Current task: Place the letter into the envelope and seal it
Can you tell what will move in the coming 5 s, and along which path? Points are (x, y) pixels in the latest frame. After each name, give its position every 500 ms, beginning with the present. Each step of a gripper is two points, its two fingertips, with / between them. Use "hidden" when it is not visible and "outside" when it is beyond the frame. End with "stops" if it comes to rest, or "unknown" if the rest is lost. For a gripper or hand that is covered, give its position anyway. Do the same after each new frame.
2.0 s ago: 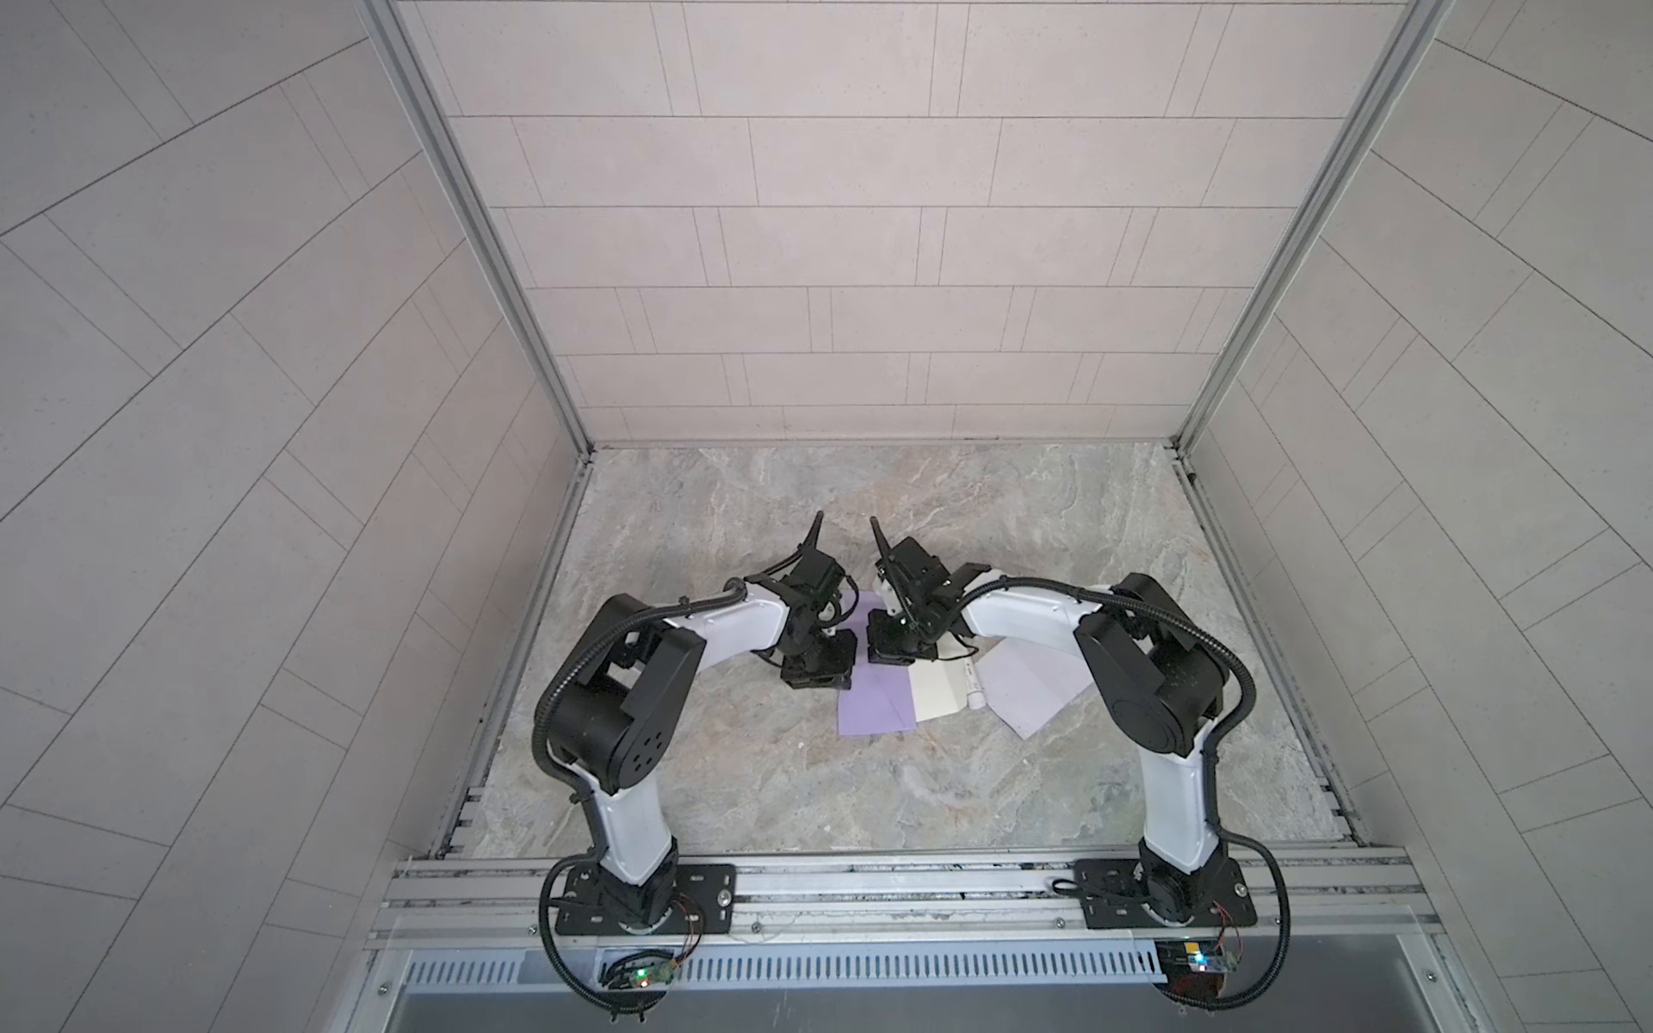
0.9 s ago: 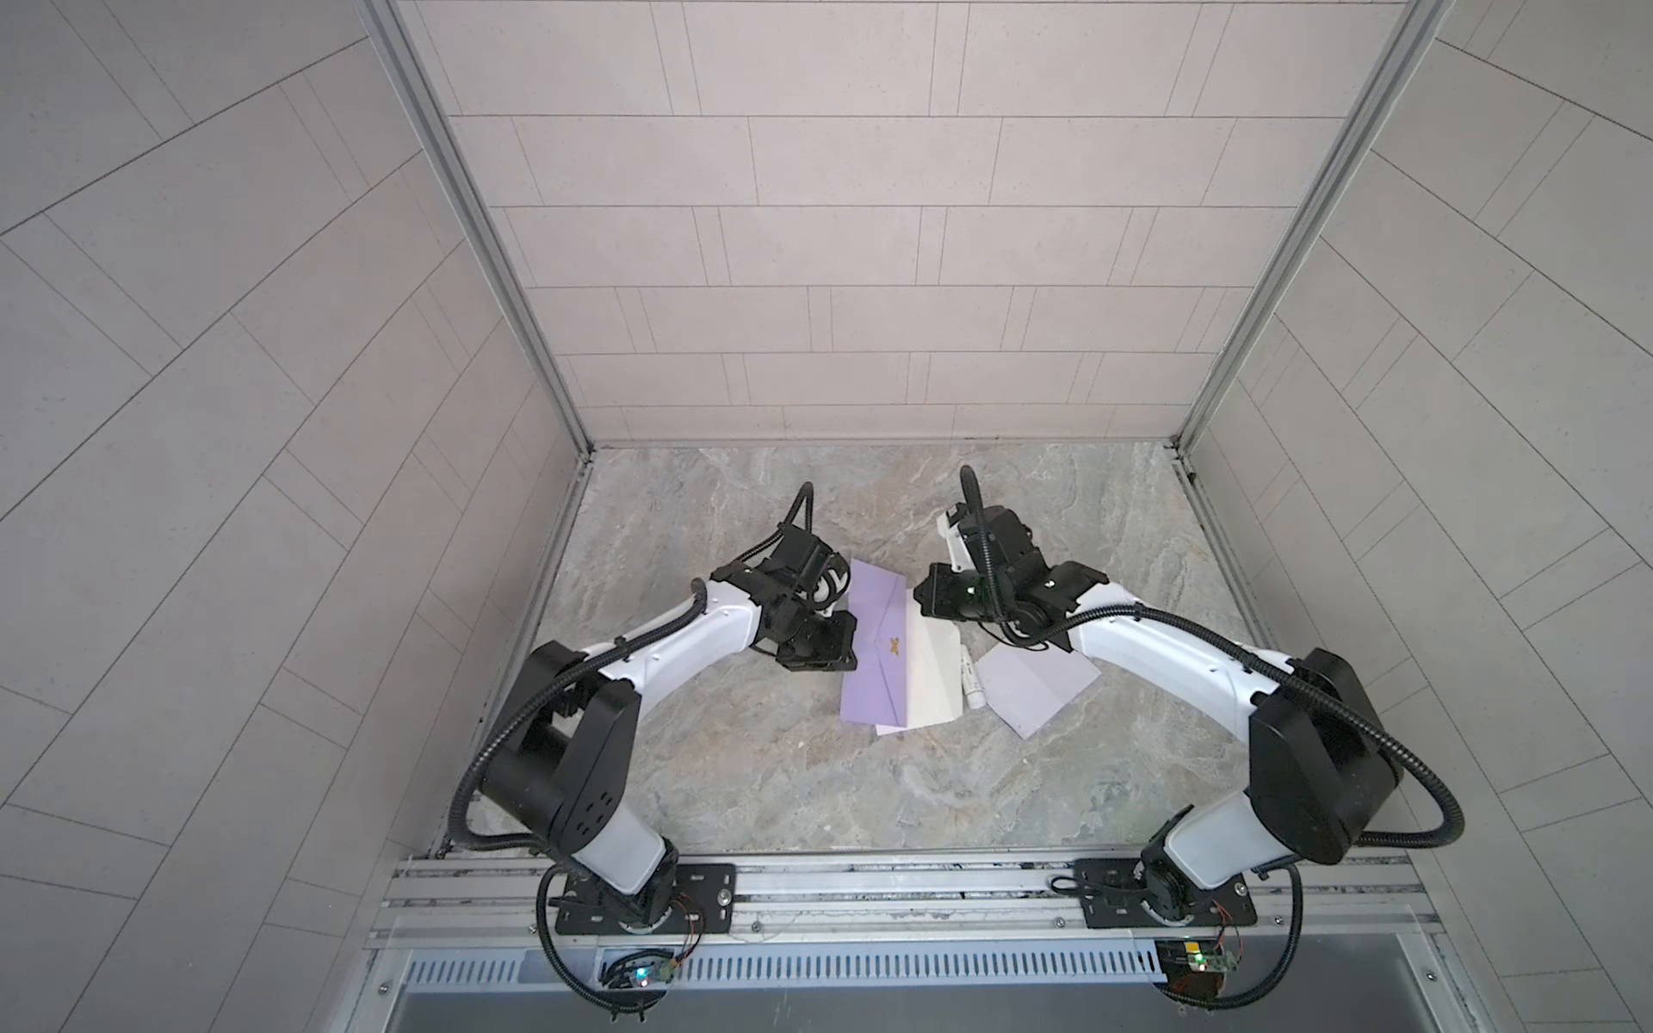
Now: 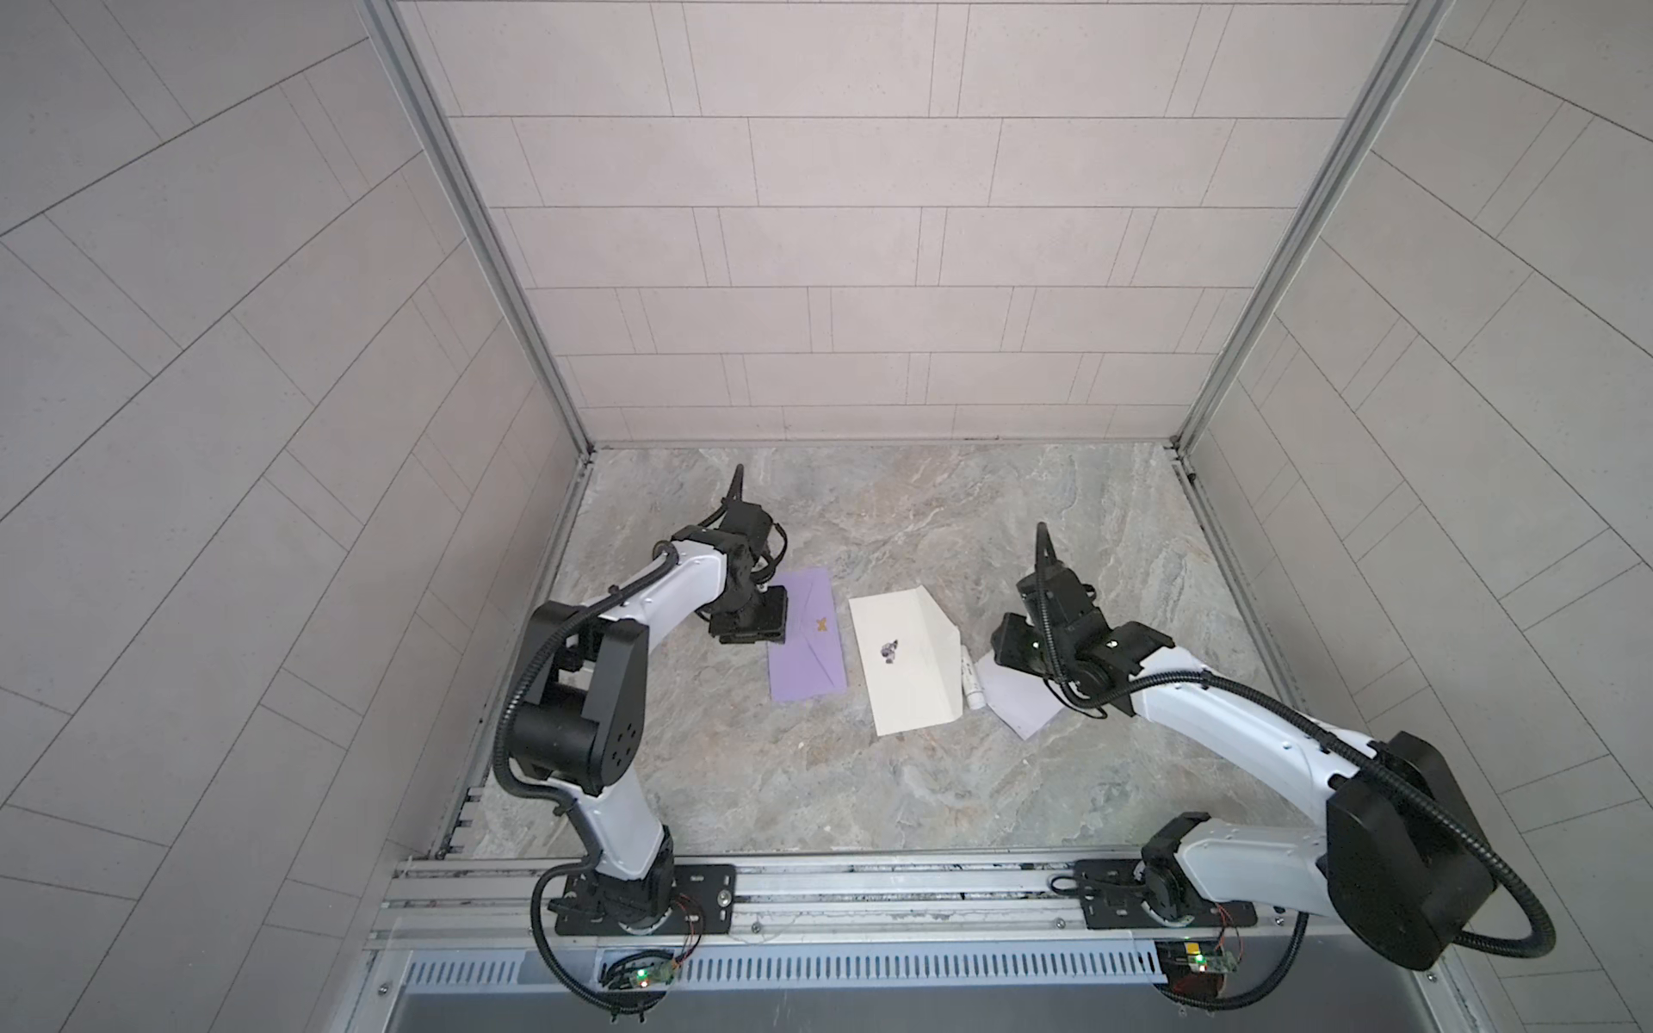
left gripper: (783, 640)/(783, 622) (865, 633)/(873, 615) (1000, 687)/(1015, 666) (1028, 731)/(1054, 708) (1012, 741)/(1042, 720) (1007, 754)/(1039, 733) (1001, 683)/(1023, 656) (948, 618)/(955, 597) (959, 622)/(967, 601) stops
right gripper: (994, 640)/(1000, 661) (1054, 664)/(1064, 679) (1059, 684)/(1072, 700) (1069, 669)/(1085, 687) (1075, 660)/(1091, 678) (1068, 653)/(1082, 671) (1026, 646)/(1036, 666) (1007, 670)/(1017, 689) (1003, 678)/(1012, 697) (1001, 686)/(1008, 707) (1007, 697)/(1015, 717)

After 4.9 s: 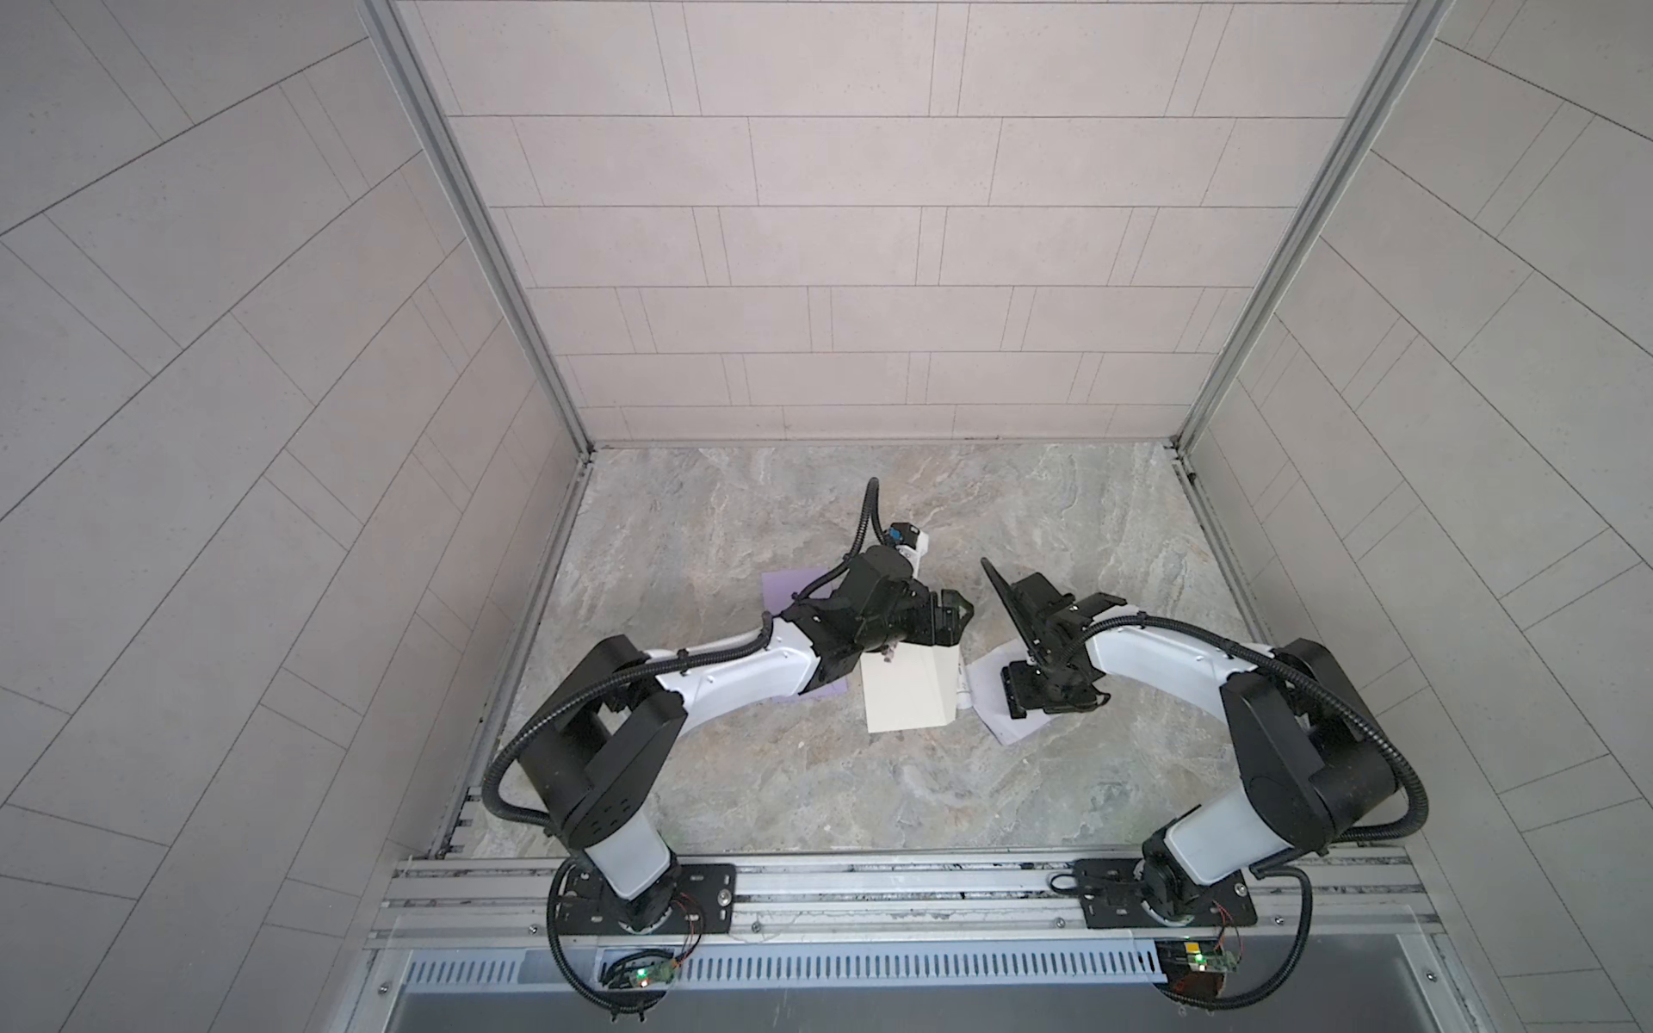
pale lavender letter: (1018, 684) (1010, 677) (1012, 594) (987, 566) (955, 565) (948, 577) (950, 630) (942, 698) (948, 708) (967, 670) (994, 599)
left gripper: (966, 625)/(974, 604) (971, 622)/(976, 604) (984, 604)/(984, 597) (965, 600)/(965, 592) (959, 595)/(959, 587) (947, 610)/(947, 602) (932, 661)/(935, 653) (911, 720)/(916, 712) (917, 728)/(922, 720) (928, 689)/(932, 680) (943, 620)/(945, 607)
right gripper: (1007, 697)/(1015, 718) (1005, 697)/(1012, 713) (1023, 625)/(1025, 633) (997, 603)/(997, 611) (969, 601)/(969, 609) (964, 599)/(965, 607) (976, 597)/(979, 607) (973, 639)/(973, 649) (961, 662)/(961, 672) (980, 639)/(981, 649) (1020, 586)/(1023, 594)

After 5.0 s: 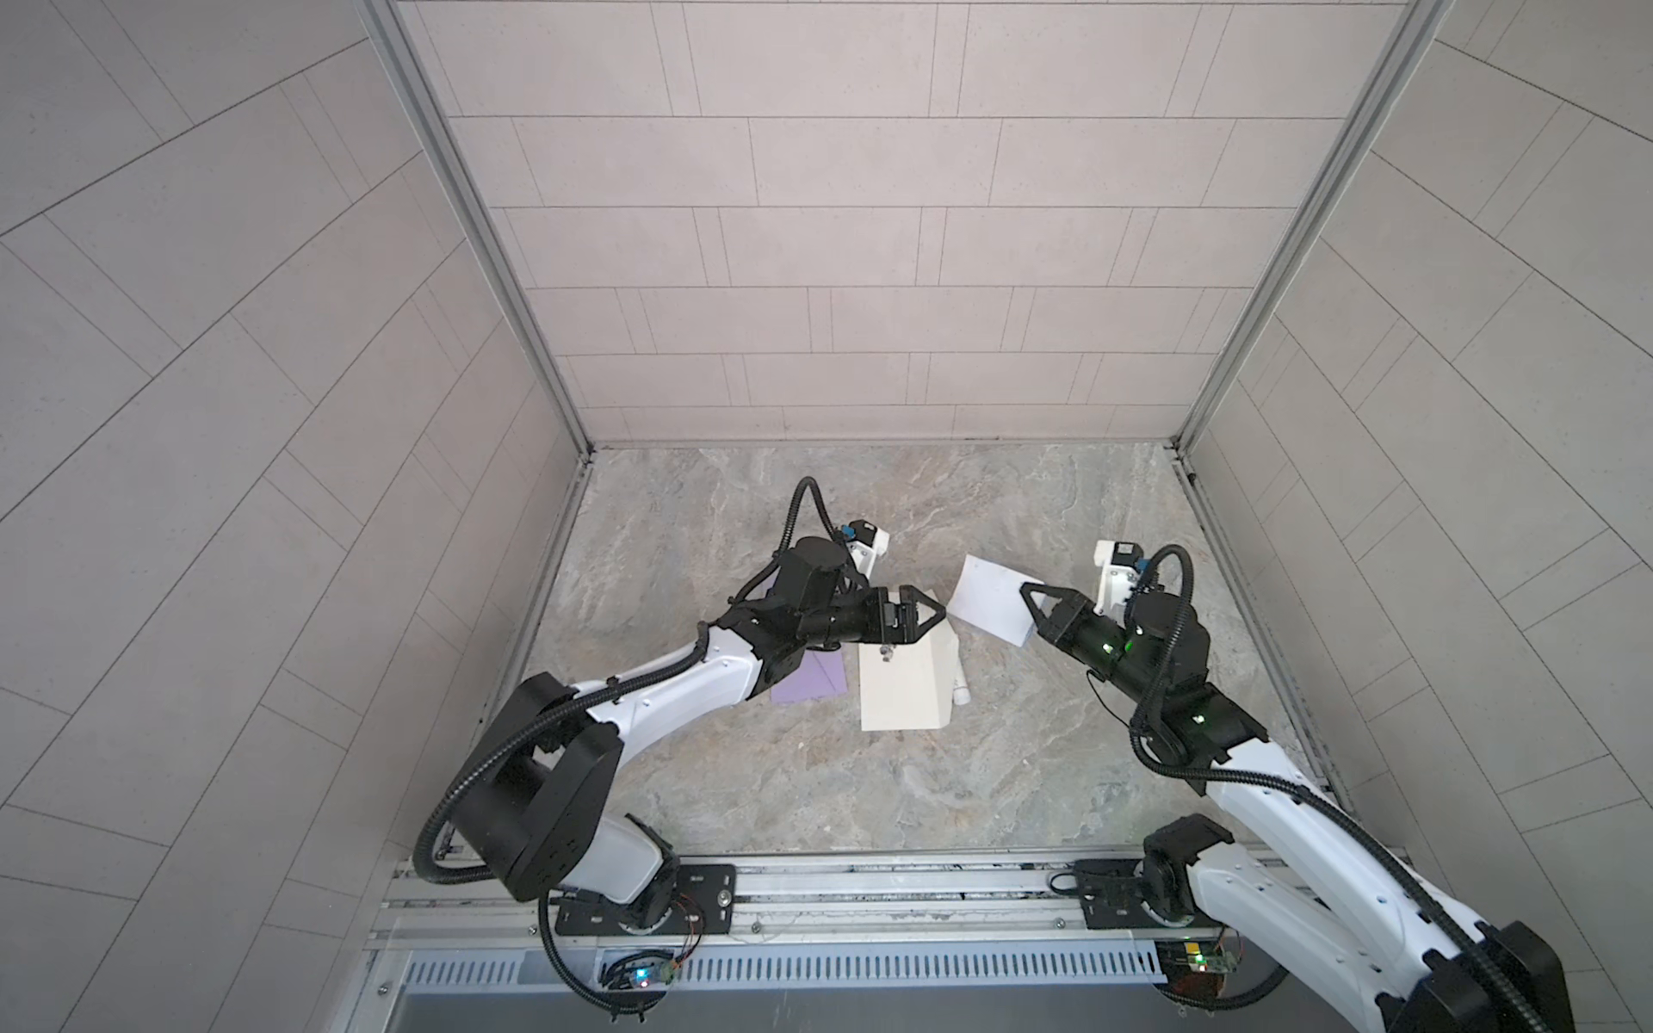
pale lavender letter: (994, 599) (976, 568) (966, 560) (951, 610) (943, 626) (945, 631) (945, 632) (958, 630) (971, 628) (956, 653) (958, 653)
left gripper: (943, 620)/(945, 607) (982, 594)/(982, 584) (971, 576)/(971, 568) (954, 625)/(956, 618) (949, 639)/(952, 632) (944, 646)/(947, 638) (934, 649)/(937, 641) (903, 654)/(906, 645) (873, 659)/(876, 648) (876, 674)/(878, 664) (876, 674)/(878, 664)
right gripper: (1020, 586)/(1023, 594) (1005, 555)/(1005, 563) (997, 553)/(994, 560) (971, 576)/(971, 584) (953, 606)/(955, 614) (952, 615)/(955, 625) (958, 626)/(961, 637) (960, 632)/(964, 645) (961, 638)/(966, 653) (943, 656)/(948, 669) (940, 653)/(945, 666)

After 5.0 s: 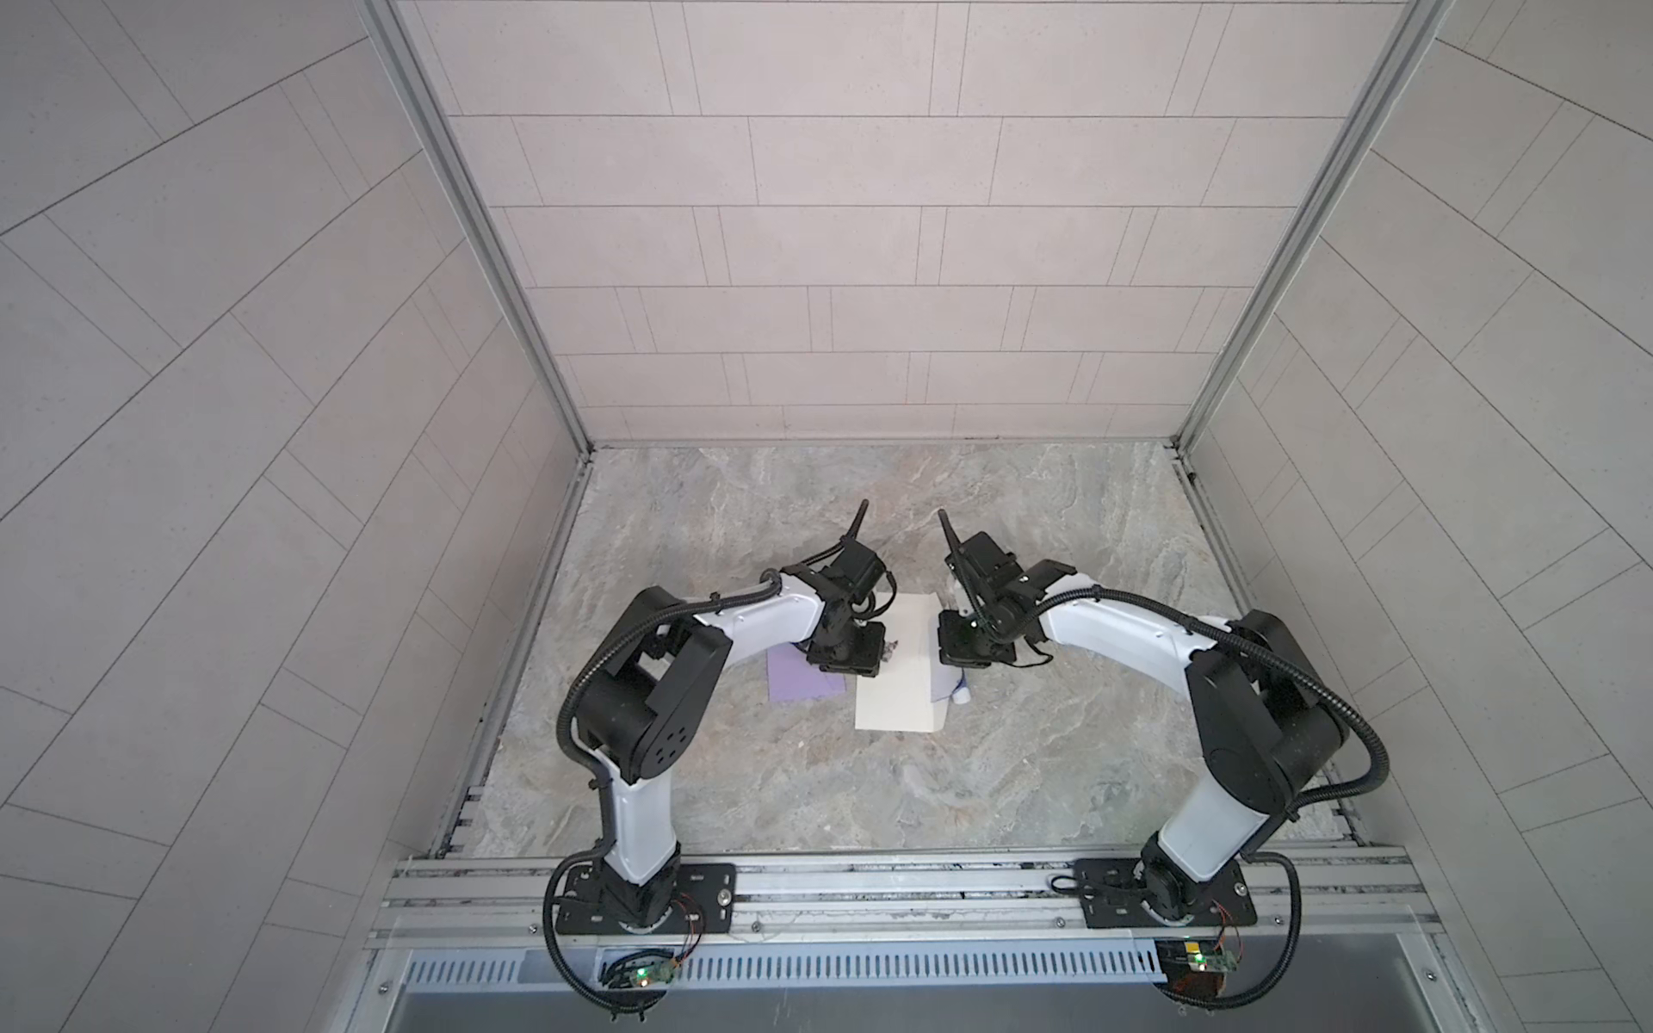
white glue stick: (958, 679) (978, 677) (1018, 671) (1056, 664) (1095, 659) (1131, 656) (1155, 647) (1170, 648) (1126, 700) (1085, 752) (1042, 805)
right gripper: (940, 653)/(945, 666) (936, 662)/(943, 675) (920, 661)/(927, 674) (920, 656)/(930, 669) (930, 656)/(938, 669) (917, 656)/(925, 669) (1096, 596)/(1153, 634) (1157, 615)/(1211, 661) (1123, 641)/(1183, 690) (1103, 723)/(1165, 801) (1055, 736)/(1122, 803)

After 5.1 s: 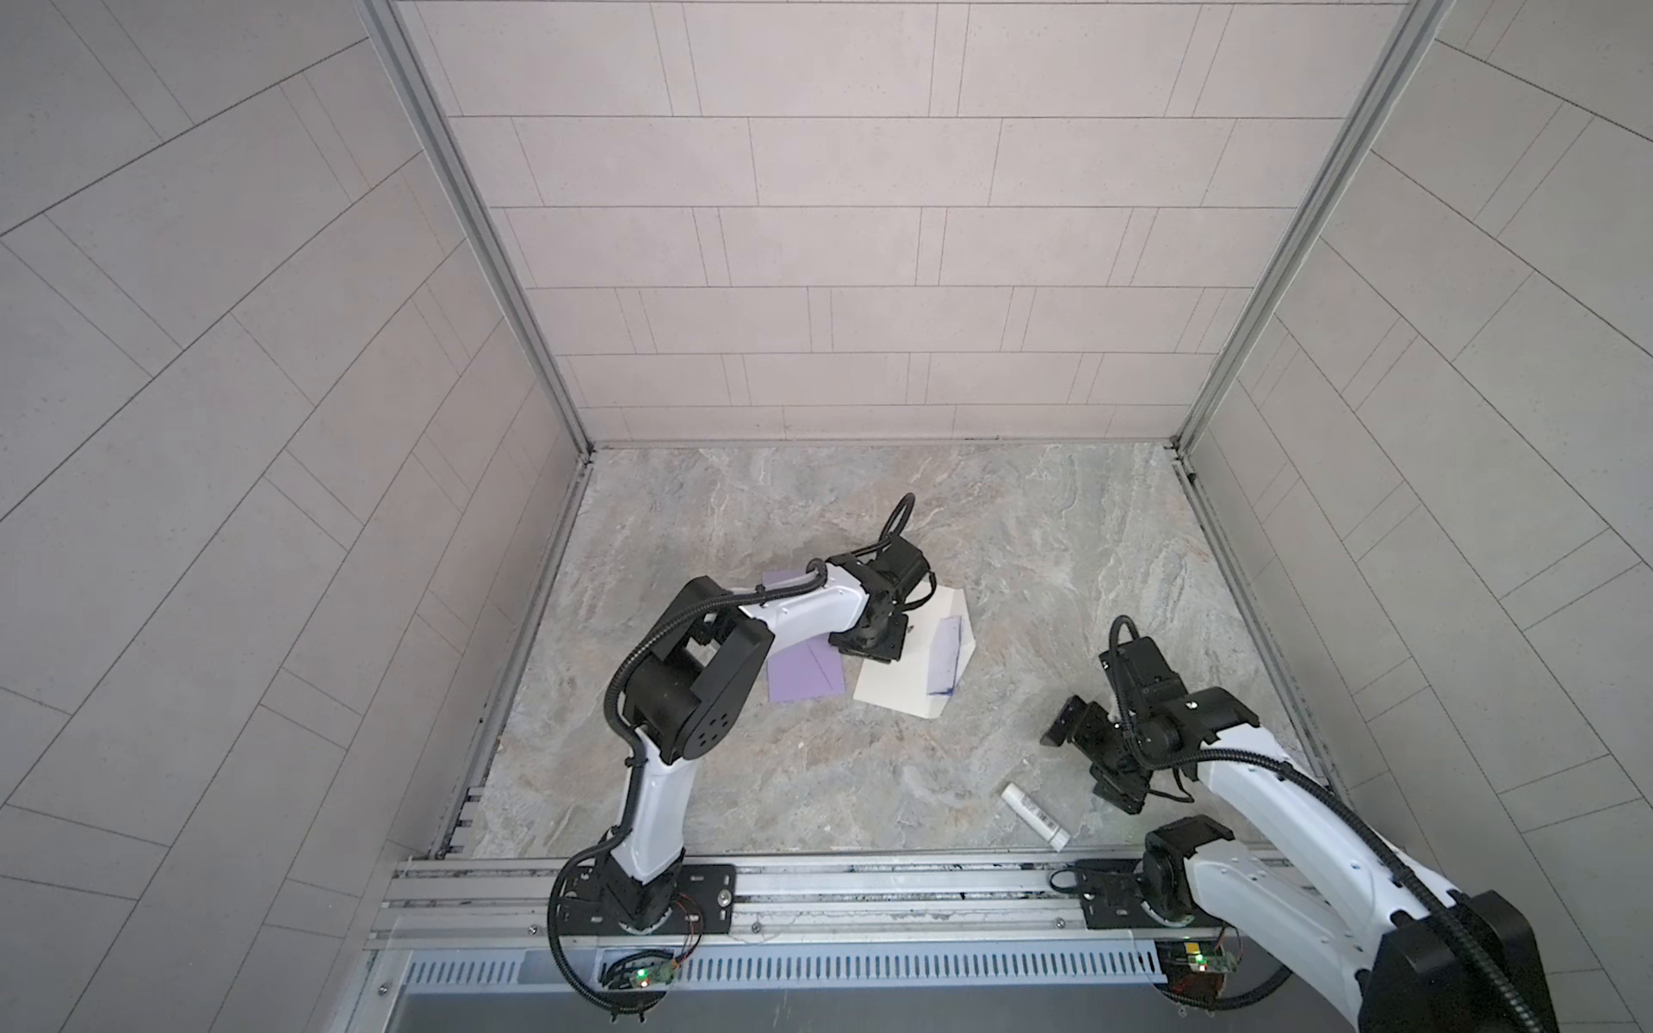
right gripper: (1046, 739)/(1113, 803) (992, 816)/(1012, 834) (976, 829)/(997, 855) (987, 852)/(1010, 881) (984, 836)/(1007, 860) (984, 793)/(1002, 813) (966, 692)/(977, 707) (954, 642)/(962, 655) (950, 651)/(958, 664) (930, 646)/(938, 656) (930, 648)/(938, 659)

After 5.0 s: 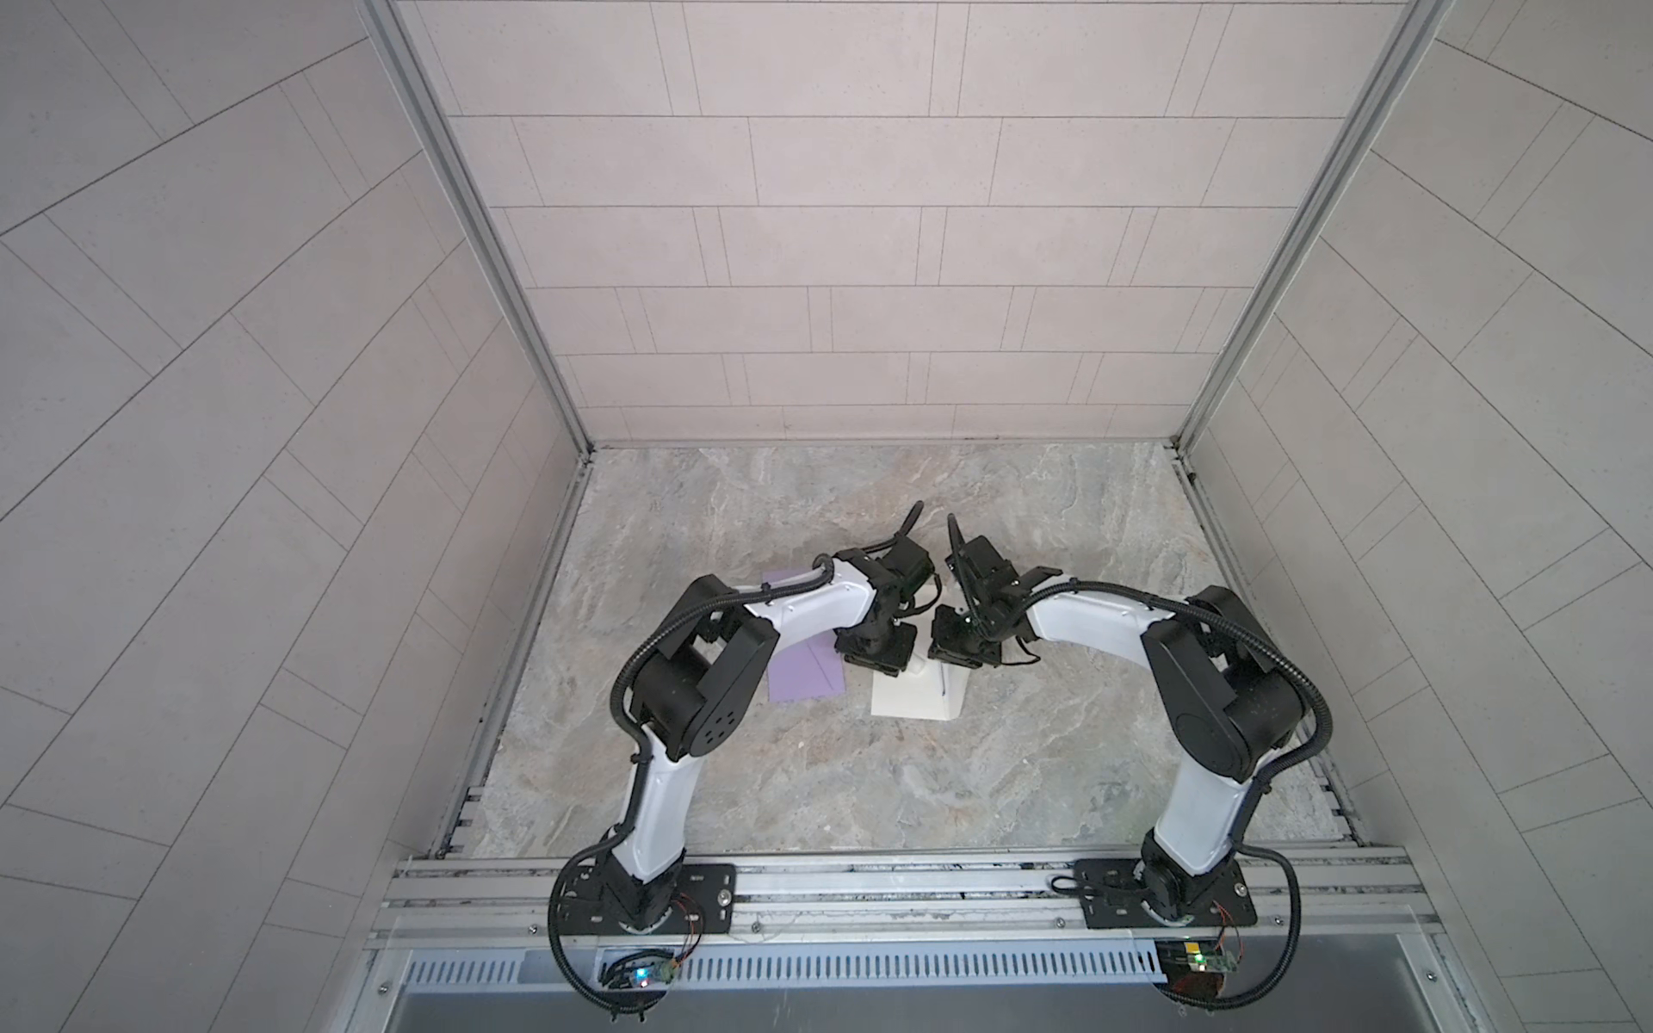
white glue stick: hidden hidden hidden hidden hidden (899, 664) (912, 634) (910, 630) (918, 649) (921, 668) (914, 674)
left gripper: (899, 674)/(907, 664) (897, 677)/(905, 667) (892, 677)/(900, 669) (883, 677)/(893, 669) (815, 664)/(840, 654) (805, 655)/(832, 643) (879, 651)/(892, 637) (908, 649)/(914, 635) (916, 682)/(921, 671) (912, 711)/(918, 701) (901, 715)/(909, 708)
right gripper: (930, 648)/(938, 659) (931, 656)/(939, 666) (918, 650)/(926, 661) (917, 633)/(926, 643) (878, 662)/(891, 667) (866, 659)/(879, 664) (893, 607)/(902, 619) (897, 603)/(905, 616) (913, 601)/(920, 620) (922, 617)/(931, 637) (917, 643)/(930, 659)

